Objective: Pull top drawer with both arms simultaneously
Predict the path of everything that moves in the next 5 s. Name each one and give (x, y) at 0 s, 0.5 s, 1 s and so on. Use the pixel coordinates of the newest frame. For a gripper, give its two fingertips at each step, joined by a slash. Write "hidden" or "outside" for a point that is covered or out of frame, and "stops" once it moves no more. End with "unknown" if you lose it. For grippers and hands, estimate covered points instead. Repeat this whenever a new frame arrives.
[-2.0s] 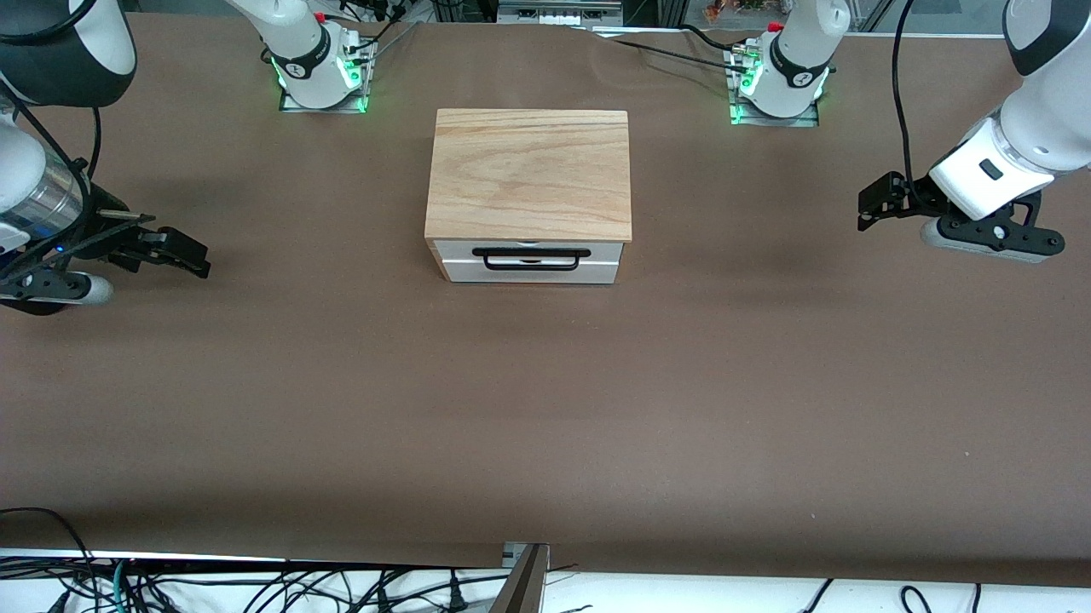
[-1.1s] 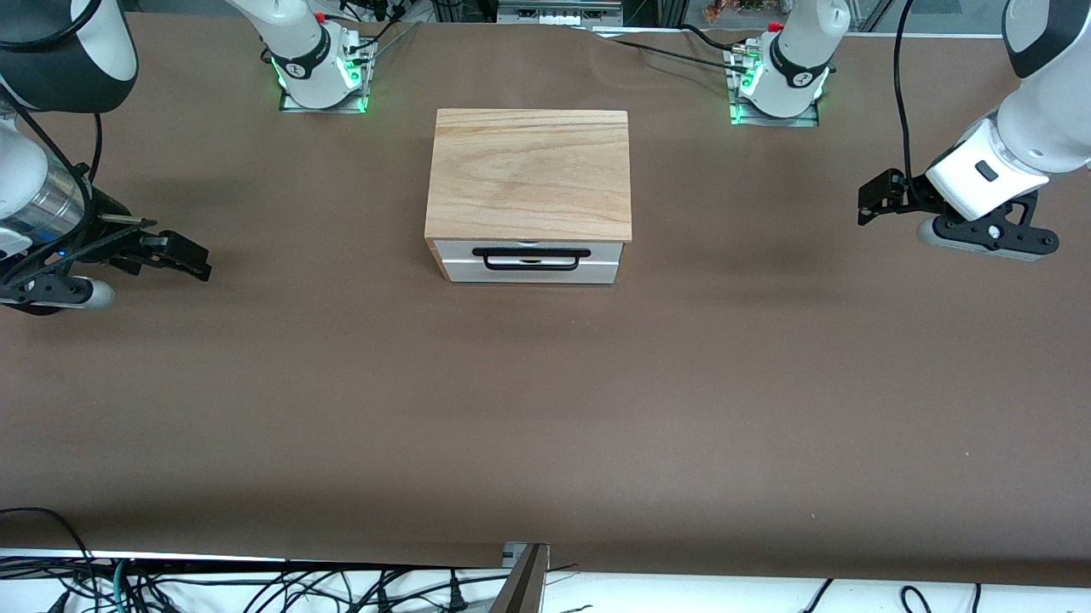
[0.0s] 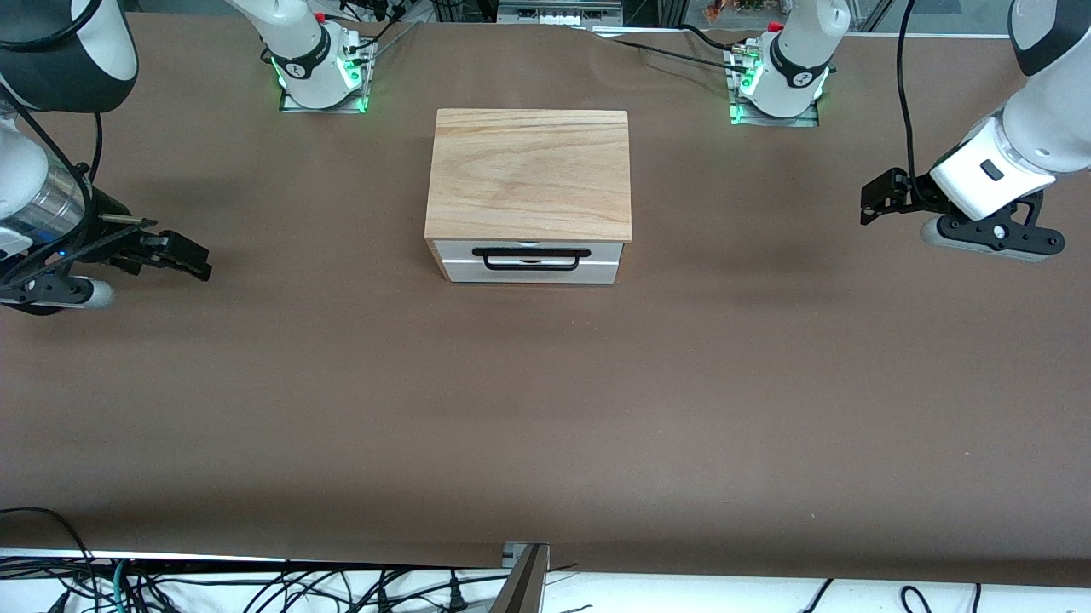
white-front wooden drawer with black handle: (530, 192) (530, 192) (530, 192) (530, 192) (530, 192) (530, 192) (530, 192) (530, 192) (530, 192) (530, 198) (529, 223)
robot's left gripper: (865, 218)/(929, 229) (855, 218)/(918, 229) (754, 233)/(800, 248) (647, 245)/(675, 266) (585, 257)/(592, 279) (571, 258)/(574, 279) (564, 258)/(564, 265) (565, 260)/(565, 265) (565, 260)/(565, 265) (565, 267)/(565, 272) (565, 299)/(566, 303)
robot's right gripper: (141, 269)/(204, 274) (148, 271)/(210, 277) (252, 291)/(297, 294) (361, 323)/(382, 312) (420, 330)/(425, 311) (470, 296)/(469, 276) (481, 275)/(477, 256) (492, 266)/(489, 253) (494, 263)/(493, 259) (494, 271)/(494, 267) (493, 303)/(493, 300)

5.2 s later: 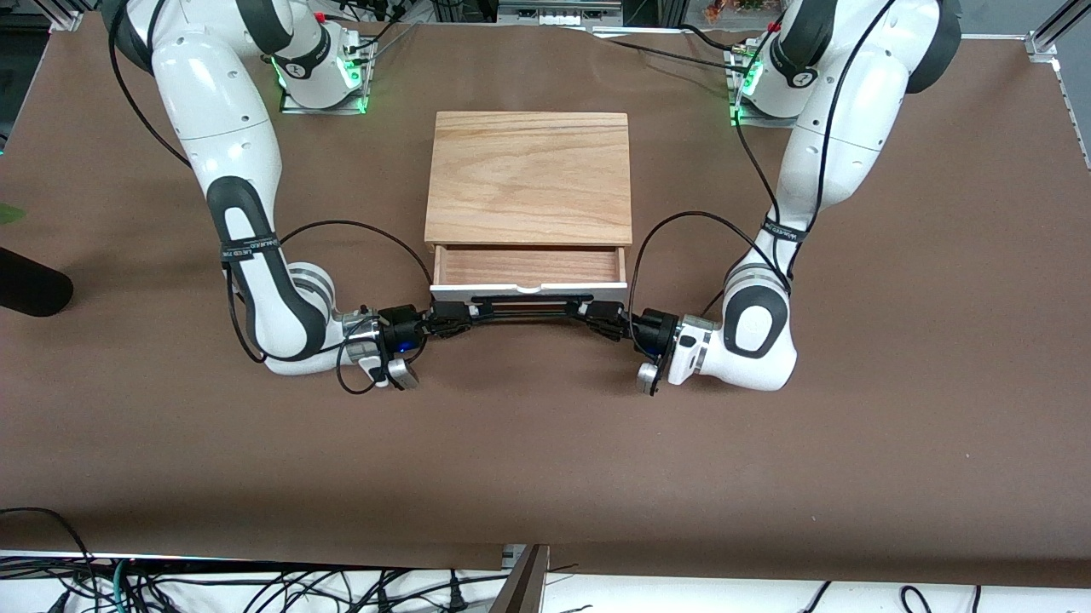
robot's left gripper: (566, 306)/(567, 310) (565, 306)/(567, 310) (564, 306)/(565, 309) (564, 305)/(565, 309) (564, 305)/(565, 308) (561, 311)/(566, 319) (590, 329)/(598, 344) (650, 329)/(679, 357) (768, 309)/(819, 342) (879, 284)/(950, 300) (877, 241)/(944, 252)
robot's right gripper: (493, 311)/(493, 308) (493, 312)/(493, 309) (491, 316)/(490, 306) (491, 316)/(489, 305) (473, 373)/(473, 363) (469, 380)/(468, 369) (452, 393)/(460, 387) (405, 399)/(432, 399) (348, 400)/(390, 401) (223, 377)/(276, 378) (130, 295)/(192, 298)

